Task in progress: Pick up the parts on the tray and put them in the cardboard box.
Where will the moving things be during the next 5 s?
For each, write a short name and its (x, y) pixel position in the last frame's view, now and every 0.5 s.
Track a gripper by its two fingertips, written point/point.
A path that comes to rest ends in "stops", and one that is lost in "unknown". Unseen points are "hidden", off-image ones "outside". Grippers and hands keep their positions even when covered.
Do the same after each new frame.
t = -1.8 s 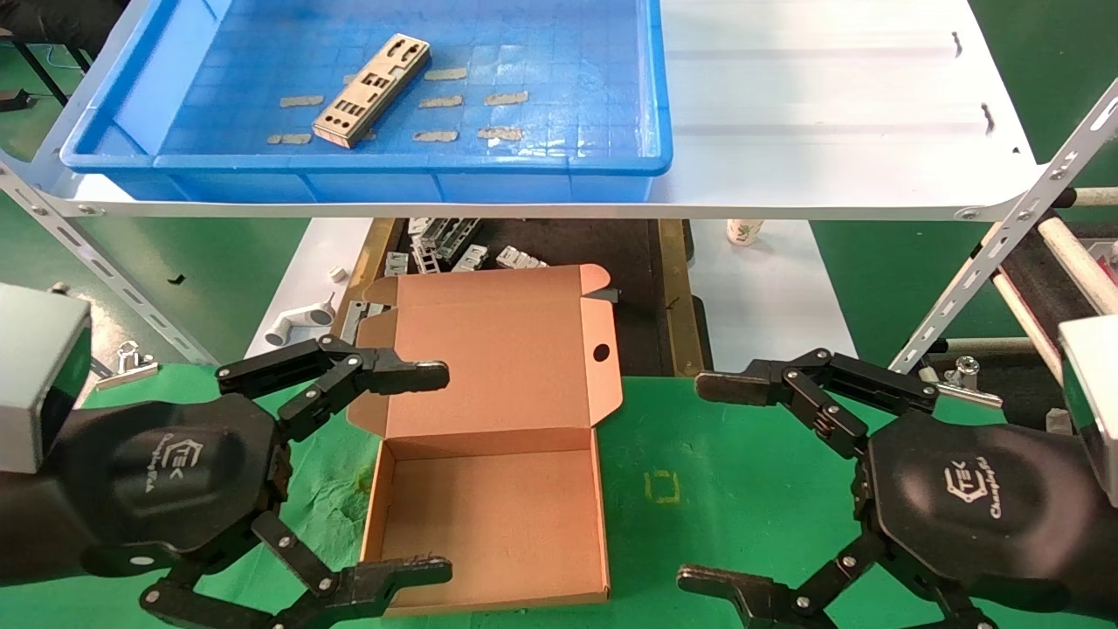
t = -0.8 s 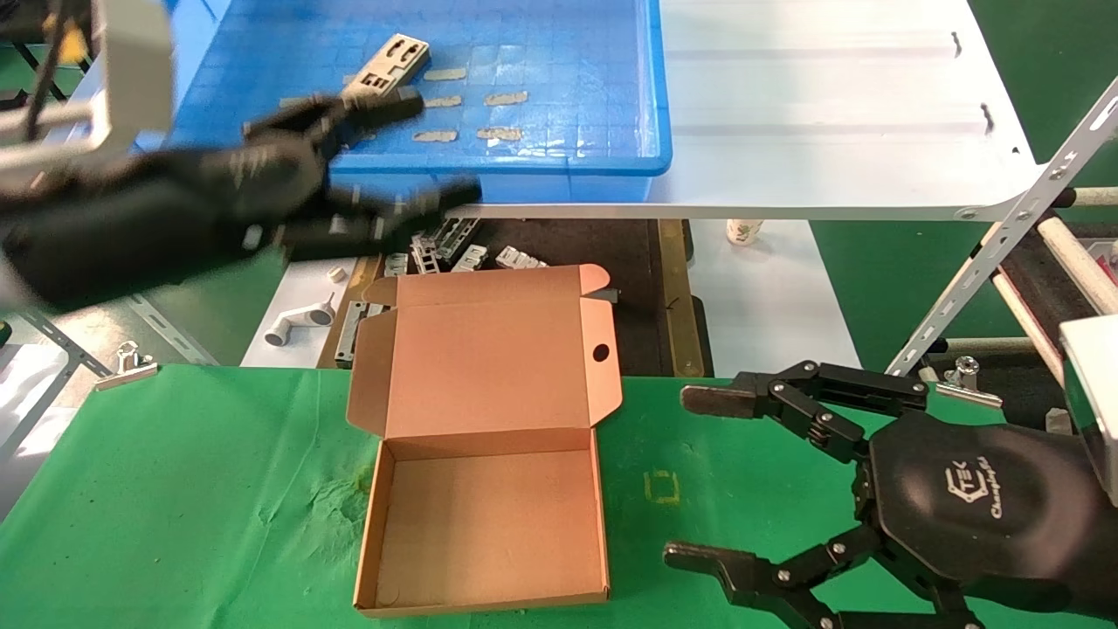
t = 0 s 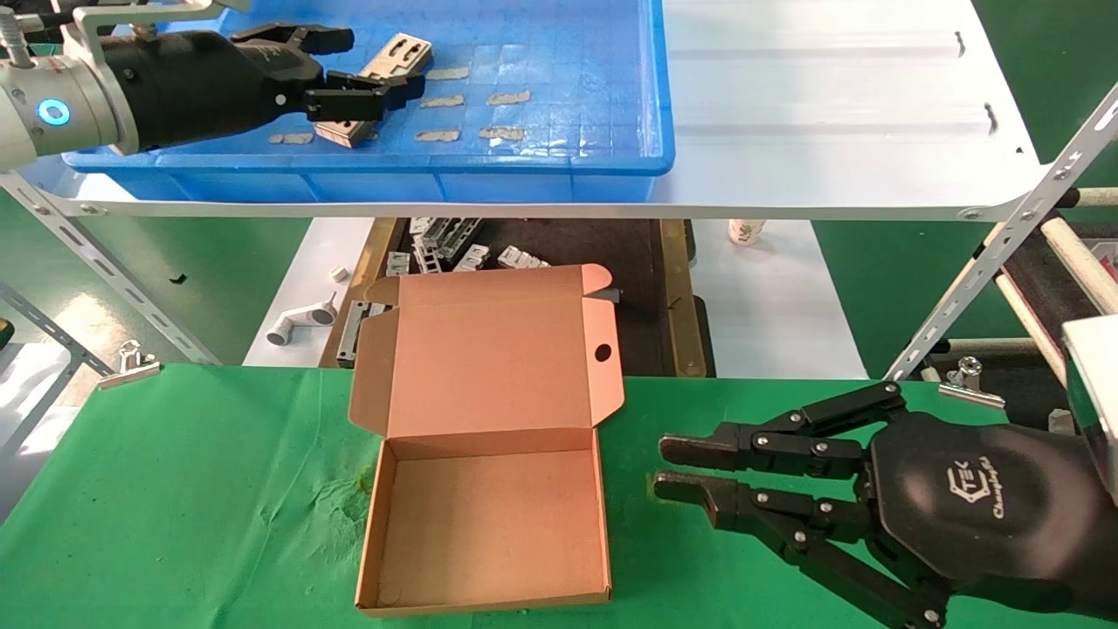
metal I/O shield plate: (372, 86) (372, 86) (372, 86) (373, 83) (374, 80) (373, 45) (372, 11) (408, 60) (449, 273) (471, 443) (480, 526)
left gripper: (351, 37)/(423, 84) (341, 52)/(414, 93) (345, 64)/(411, 99) (351, 66)/(402, 92) (356, 66)/(391, 82) (362, 36)/(398, 47) (367, 6)/(404, 12) (398, 44)/(422, 85) (444, 247)/(425, 311) (477, 415)/(447, 476) (491, 500)/(486, 552)

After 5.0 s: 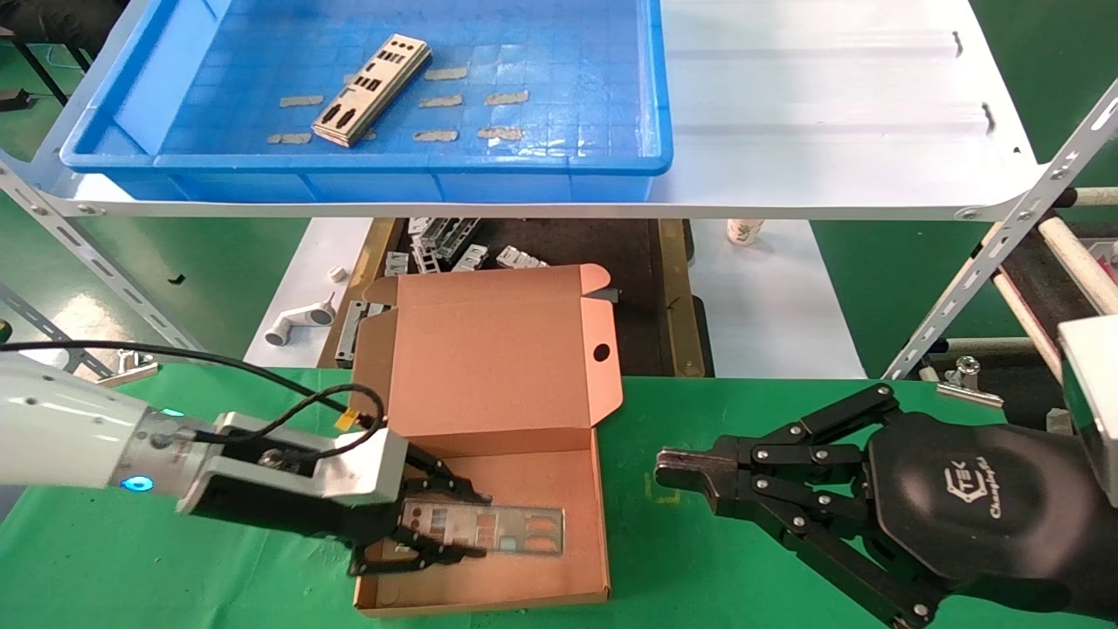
metal I/O shield plate: (480, 526) (491, 522) (488, 539) (487, 559) stops
left gripper: (491, 500)/(486, 552) (499, 494)/(496, 545) (495, 500)/(494, 554) (496, 485)/(497, 556) (500, 450)/(503, 549) (502, 418)/(508, 539) (493, 393)/(502, 529) (473, 379)/(483, 537) (456, 378)/(462, 562) (446, 377)/(450, 574) (447, 376)/(451, 571)
right gripper: (659, 461)/(657, 470) (659, 461)/(657, 470) (659, 461)/(657, 470) (659, 459)/(656, 472) (659, 455)/(656, 477) (662, 439)/(655, 496) (676, 409)/(661, 536) (690, 392)/(673, 565) (696, 388)/(677, 572) stops

